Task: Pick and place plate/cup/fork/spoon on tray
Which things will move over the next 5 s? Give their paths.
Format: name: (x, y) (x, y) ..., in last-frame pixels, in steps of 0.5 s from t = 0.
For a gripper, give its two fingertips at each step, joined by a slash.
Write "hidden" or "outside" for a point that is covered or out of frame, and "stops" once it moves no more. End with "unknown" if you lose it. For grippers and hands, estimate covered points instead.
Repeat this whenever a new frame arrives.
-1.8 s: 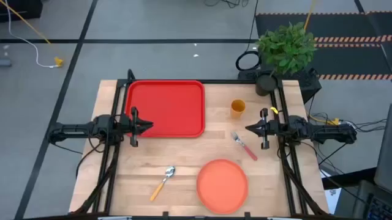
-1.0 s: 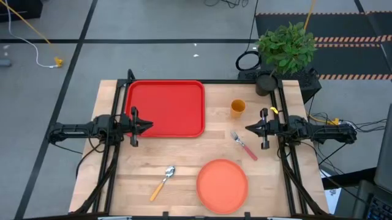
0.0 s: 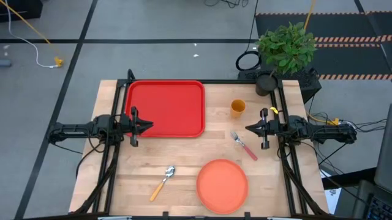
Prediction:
robot's left gripper: (154, 124)/(154, 126) (153, 122)/(153, 124) (132, 111)/(132, 113) (113, 98)/(113, 98) (126, 95)/(126, 96) (166, 113)/(166, 113) (176, 115)/(176, 116) stops
robot's right gripper: (245, 129)/(245, 129) (245, 129)/(245, 129) (245, 129)/(245, 129) (246, 128)/(246, 128) (247, 126)/(247, 126) (249, 122)/(249, 122) (240, 108)/(241, 107) (235, 111)/(235, 109) (235, 111)/(236, 107) (236, 114)/(237, 110) (235, 114)/(235, 113)

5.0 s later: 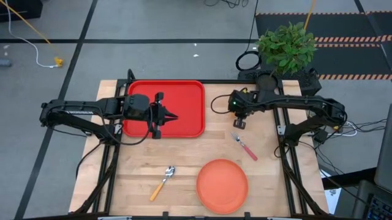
orange cup: hidden hidden (205, 113) (198, 111) (194, 112) (191, 111) (187, 109) (184, 109) (190, 115) (195, 118) (196, 120)
robot's left gripper: (178, 117)/(178, 118) (187, 120)/(186, 123) (195, 117)/(195, 128) (191, 104)/(195, 120) (192, 104)/(196, 120) (193, 107)/(196, 119) (182, 103)/(186, 116) (183, 105)/(184, 120) (195, 113)/(195, 127) (203, 115)/(204, 129) (204, 116)/(204, 130)
robot's right gripper: (235, 114)/(235, 113) (220, 119)/(220, 118) (206, 119)/(206, 119) (203, 117)/(203, 117) (201, 120)/(201, 120) (201, 120)/(201, 119) (207, 119)/(208, 113) (208, 115)/(210, 107) (203, 123)/(206, 108) (198, 129)/(199, 112) (198, 129)/(199, 113)

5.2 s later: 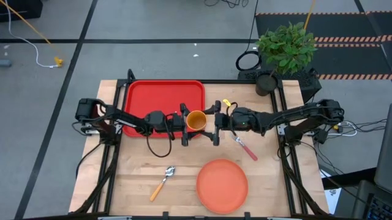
orange cup: (196, 121) (196, 120) (199, 118) (201, 118) (198, 120) (196, 121) (195, 121) (184, 114) (162, 99) hidden hidden
robot's left gripper: (204, 116)/(205, 131) (204, 116)/(205, 131) (201, 116)/(203, 131) (178, 109)/(181, 125) (185, 120)/(184, 134) (192, 122)/(190, 131) (190, 125)/(190, 126) (178, 122)/(178, 122) (153, 101)/(153, 101) (137, 89)/(137, 89) (136, 91)/(136, 91)
robot's right gripper: (196, 130)/(198, 113) (196, 127)/(198, 112) (200, 125)/(202, 110) (202, 126)/(204, 112) (196, 129)/(197, 116) (196, 130)/(197, 117) (196, 130)/(197, 116) (200, 127)/(201, 111) (206, 123)/(209, 107) (208, 127)/(211, 112) (207, 127)/(210, 111)

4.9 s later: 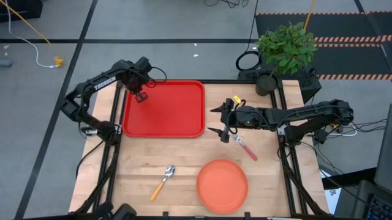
robot's left gripper: (135, 91)/(135, 91) (135, 92)/(136, 93) (134, 87)/(137, 91) (133, 79)/(136, 84) (150, 97)/(152, 102) (168, 134)/(168, 140) (175, 153)/(173, 160) (179, 154)/(177, 161) (179, 153)/(178, 160) (178, 155)/(177, 162) (177, 156)/(176, 163)
robot's right gripper: (208, 127)/(210, 111) (208, 127)/(210, 111) (208, 127)/(210, 111) (206, 126)/(209, 109) (210, 145)/(210, 128) (228, 194)/(223, 176) (234, 209)/(229, 196) (240, 214)/(236, 205) (237, 209)/(236, 208) stops

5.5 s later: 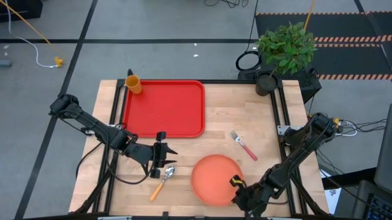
salmon round plate: (217, 180) (207, 154) (193, 124) (178, 111) (165, 105) (163, 108) stops
robot's left gripper: (178, 154)/(177, 161) (174, 157)/(173, 164) (173, 158)/(171, 165) (170, 156)/(169, 163) (168, 155)/(167, 162) (168, 154)/(168, 161) (169, 155)/(169, 161) (169, 155)/(168, 161) (172, 156)/(171, 163) (173, 157)/(173, 164) (176, 157)/(175, 164)
robot's right gripper: (232, 202)/(232, 202) (221, 175)/(221, 175) (205, 145)/(205, 145) (184, 122)/(184, 122) (171, 125)/(171, 125) (169, 127)/(169, 127) (167, 125)/(167, 123) (176, 125)/(176, 121) (193, 138)/(194, 133) (221, 151)/(223, 146) (240, 152)/(243, 147)

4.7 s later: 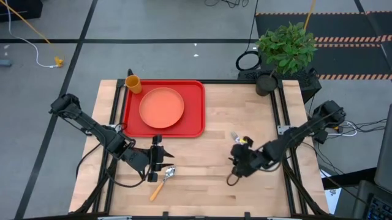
fork with pink handle: (244, 146) (244, 146) (244, 146) (243, 144) (222, 130) (202, 116) (194, 112) (189, 110) stops
robot's left gripper: (174, 157)/(174, 164) (177, 157)/(176, 164) (178, 157)/(178, 164) (178, 157)/(178, 164) (178, 157)/(178, 164) (181, 153)/(181, 160) stops
robot's right gripper: (229, 158)/(231, 153) (241, 149)/(245, 143) (241, 145)/(246, 138) (241, 141)/(241, 141) (217, 133)/(217, 132) (201, 115)/(202, 114) (182, 111)/(182, 111) (178, 109)/(179, 109) (187, 106)/(188, 106) stops

